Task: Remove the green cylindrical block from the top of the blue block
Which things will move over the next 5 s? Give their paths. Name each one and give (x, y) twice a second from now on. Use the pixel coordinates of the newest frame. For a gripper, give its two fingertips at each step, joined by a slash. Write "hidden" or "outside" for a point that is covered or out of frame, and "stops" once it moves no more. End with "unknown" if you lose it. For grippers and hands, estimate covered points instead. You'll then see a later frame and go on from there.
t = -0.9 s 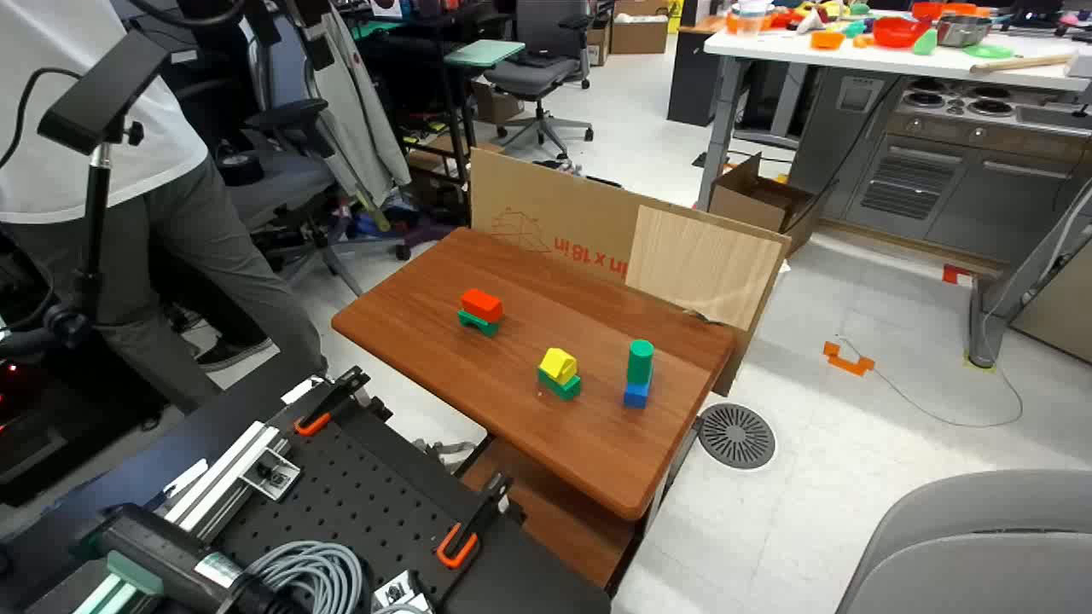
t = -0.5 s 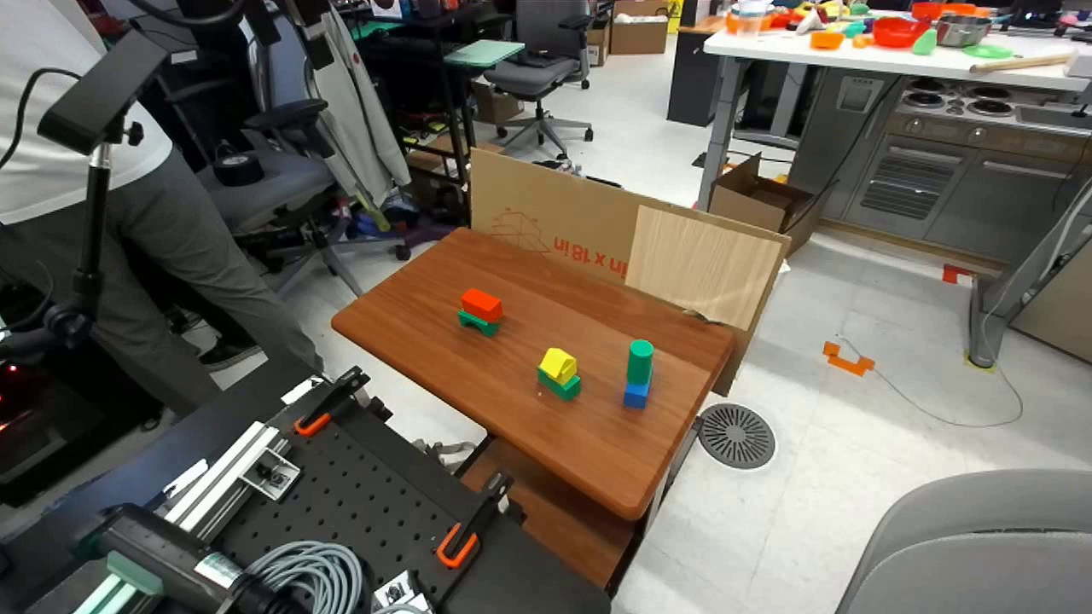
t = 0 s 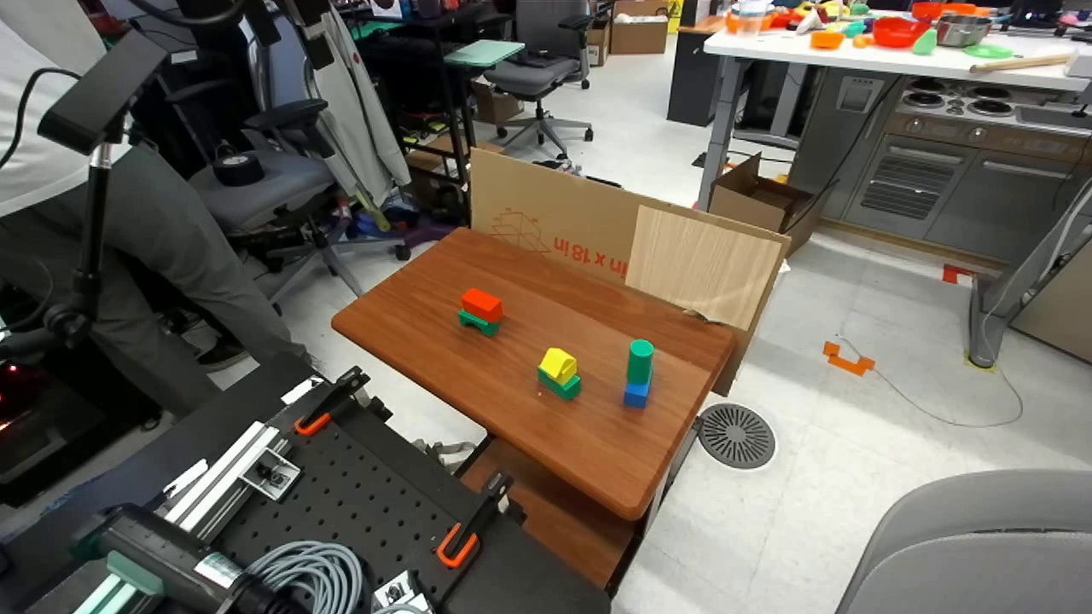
gripper: (325, 62)/(277, 42) (325, 62)/(277, 42) (325, 64)/(277, 44) (387, 103)/(340, 81) (526, 188)/(474, 167) (587, 260)/(533, 233) (631, 279)/(571, 251) (682, 315)/(616, 289) (688, 348)/(619, 328) (684, 363)/(617, 347) (662, 349)/(604, 338)

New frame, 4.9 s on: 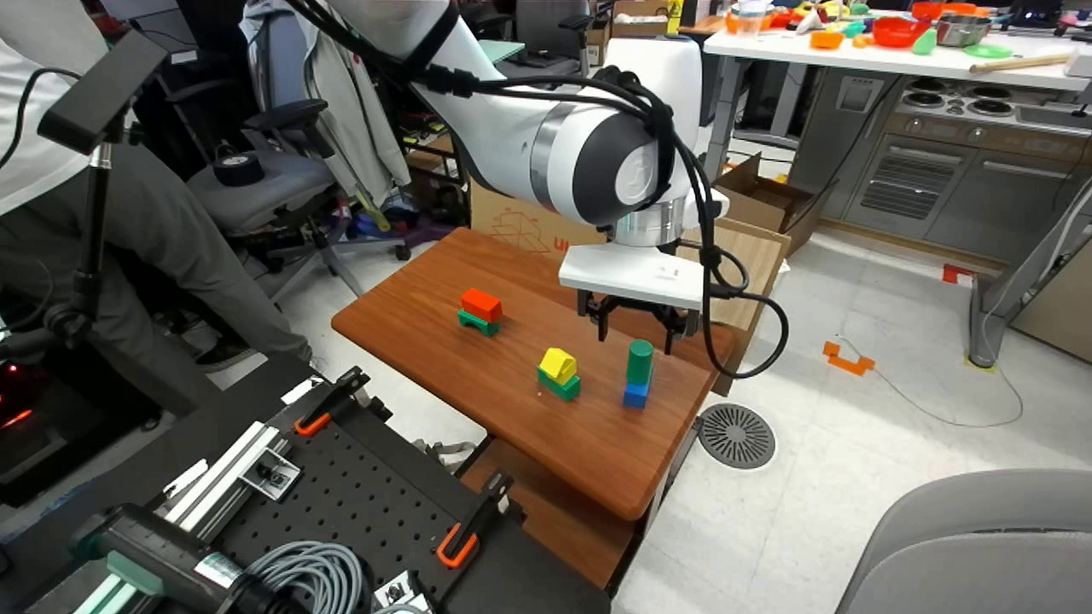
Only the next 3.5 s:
green cylindrical block: (640, 362) (640, 362) (640, 362) (638, 348) (604, 328) (577, 313) stops
gripper: (665, 350)/(606, 338) (657, 355)/(601, 344) (652, 357)/(628, 352) (652, 344)/(629, 339) (614, 305)/(593, 301) (588, 311)/(570, 307) (594, 314)/(568, 307) (617, 269)/(563, 256)

